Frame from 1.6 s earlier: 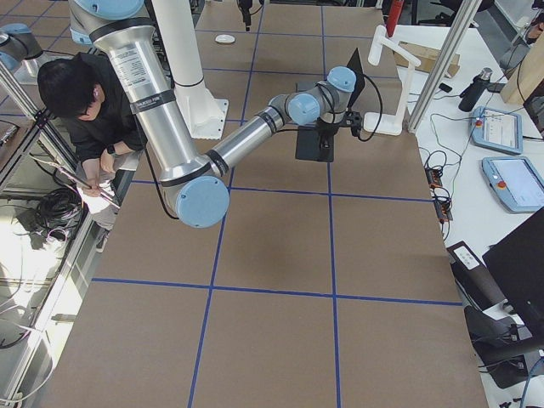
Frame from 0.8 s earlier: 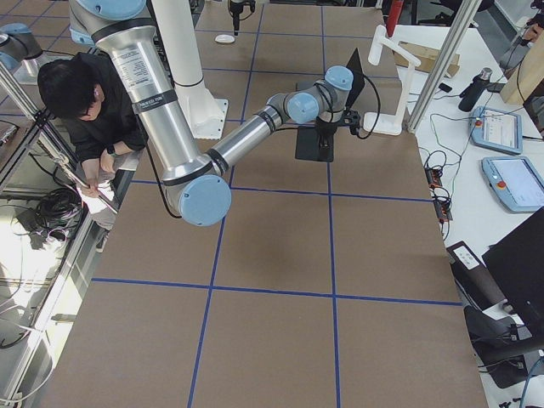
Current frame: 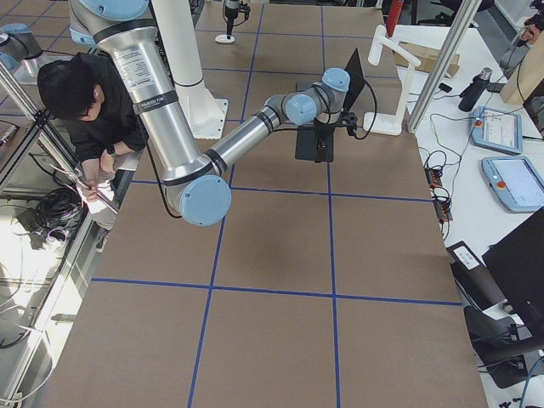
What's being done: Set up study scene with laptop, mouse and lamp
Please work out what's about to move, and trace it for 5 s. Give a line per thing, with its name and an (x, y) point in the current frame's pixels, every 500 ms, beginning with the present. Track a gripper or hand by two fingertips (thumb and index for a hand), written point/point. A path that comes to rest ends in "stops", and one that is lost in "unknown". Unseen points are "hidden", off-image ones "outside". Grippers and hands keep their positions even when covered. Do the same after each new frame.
white computer mouse: (225, 39) (225, 39) (225, 39) (225, 39) (225, 39) (225, 39) (224, 40) (224, 40) (227, 49) (230, 59) (233, 67)
human hand on the left: (96, 194)/(92, 201) (94, 195)/(89, 201) (92, 195)/(87, 202) (89, 191)/(84, 198) (86, 185)/(81, 193) (83, 180)/(78, 189) stops
robot's left gripper: (230, 29)/(229, 38) (229, 29)/(227, 38) (228, 31)/(226, 40) (227, 32)/(225, 41) (226, 33)/(224, 42) (226, 35)/(223, 42) (225, 36)/(223, 42) (224, 37)/(223, 42) (220, 42)/(219, 46) (224, 56)/(224, 61) (238, 69)/(238, 74)

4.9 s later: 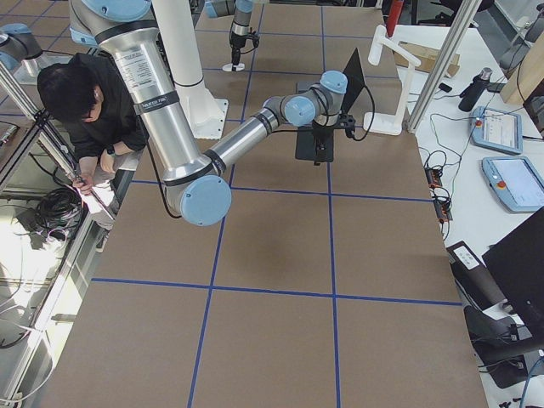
robot's left gripper: (233, 66)/(234, 71) (251, 82)/(253, 88) (271, 103)/(273, 110) (288, 116)/(290, 124) (301, 119)/(302, 128) (310, 122)/(309, 131) (312, 125)/(312, 134) (312, 127)/(313, 136) (313, 123)/(314, 137) (316, 115)/(317, 129) (302, 84)/(301, 94)
robot's right gripper: (315, 147)/(317, 165) (315, 150)/(316, 168) (315, 160)/(316, 178) (316, 163)/(316, 181) (316, 162)/(317, 180) (316, 162)/(317, 181) (317, 163)/(318, 181) (317, 162)/(318, 180) (318, 162)/(318, 180) (320, 165)/(322, 183) (317, 185)/(321, 206)

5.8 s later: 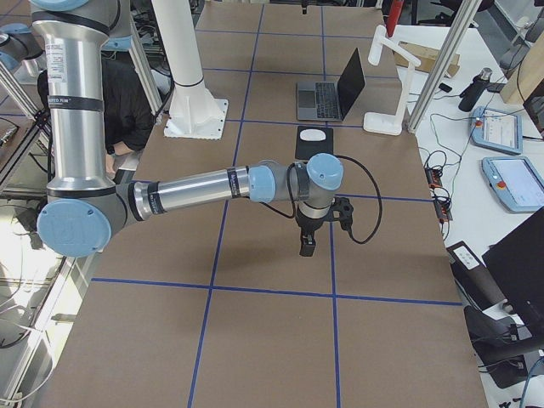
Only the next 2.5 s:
human hand on the right: (104, 167)/(111, 173) (103, 167)/(111, 173) (103, 167)/(111, 173) (100, 169)/(104, 175) (96, 171)/(93, 180) (95, 170)/(91, 180)
robot's left gripper: (306, 6)/(304, 14) outside outside outside stops
robot's right gripper: (302, 227)/(304, 253) (303, 232)/(305, 259) (303, 235)/(303, 262) (303, 236)/(301, 264) (298, 243)/(294, 272) (296, 245)/(291, 274)

